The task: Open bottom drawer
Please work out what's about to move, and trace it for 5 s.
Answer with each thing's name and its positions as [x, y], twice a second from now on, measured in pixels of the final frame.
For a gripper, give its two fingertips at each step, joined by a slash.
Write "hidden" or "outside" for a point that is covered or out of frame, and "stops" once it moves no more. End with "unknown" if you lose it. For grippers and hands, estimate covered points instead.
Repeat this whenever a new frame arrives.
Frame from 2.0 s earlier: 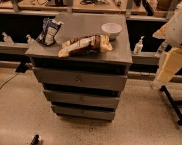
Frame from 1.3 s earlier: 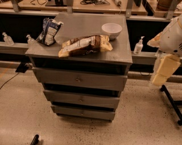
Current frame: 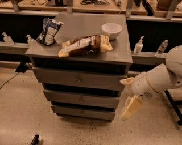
robot gripper with yellow fingers: [120, 82]/[123, 119] [118, 101]/[120, 139] [118, 106]/[118, 144] [116, 106]/[114, 142] [110, 107]/[102, 134] [106, 108]/[96, 131] [103, 108]/[90, 128] [102, 106]/[92, 129] [102, 105]/[95, 129] [102, 108]/[95, 132] [102, 110]/[96, 135]

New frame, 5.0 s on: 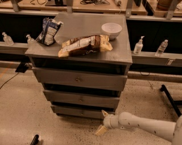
robot gripper with yellow fingers: [102, 110]/[96, 135] [98, 117]/[94, 143] [96, 117]/[92, 143] [94, 114]/[90, 140] [92, 110]/[89, 134] [92, 107]/[88, 130] [91, 106]/[88, 127] [91, 106]/[88, 125] [91, 106]/[88, 123] stops

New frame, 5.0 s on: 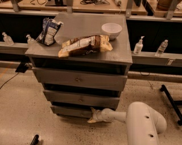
robot gripper with yellow fingers: [91, 107]/[88, 122] [91, 107]/[88, 124] [91, 107]/[88, 127] [92, 107]/[89, 128] [92, 107]/[89, 126] [91, 107]/[89, 124] [90, 108]/[89, 121] [90, 108]/[89, 123] [90, 108]/[89, 124] [90, 110]/[89, 125] [90, 110]/[89, 126]

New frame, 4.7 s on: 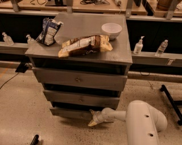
robot gripper with yellow fingers: [90, 110]/[89, 126] [90, 110]/[89, 126] [90, 110]/[90, 129] [90, 108]/[90, 131] [88, 106]/[89, 130] [88, 106]/[89, 128] [90, 108]/[90, 125] [91, 109]/[90, 126] [91, 110]/[90, 127] [91, 110]/[90, 129] [91, 110]/[90, 130]

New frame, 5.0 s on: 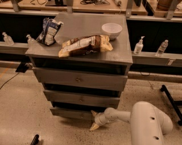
robot gripper with yellow fingers: [91, 110]/[90, 130] [91, 111]/[90, 131] [90, 112]/[90, 131] [90, 113]/[91, 133] [90, 112]/[93, 135] [89, 111]/[92, 134] [89, 109]/[92, 133] [89, 108]/[92, 131] [91, 108]/[92, 128] [89, 111]/[91, 128] [88, 112]/[90, 130]

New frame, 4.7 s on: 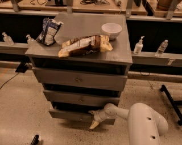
robot gripper with yellow fingers: [88, 112]/[90, 129] [88, 113]/[90, 130] [88, 113]/[90, 132] [88, 115]/[90, 134] [85, 115]/[90, 136] [84, 112]/[91, 136] [86, 109]/[91, 134] [90, 111]/[91, 129] [91, 113]/[91, 127] [91, 114]/[91, 128] [90, 115]/[90, 132]

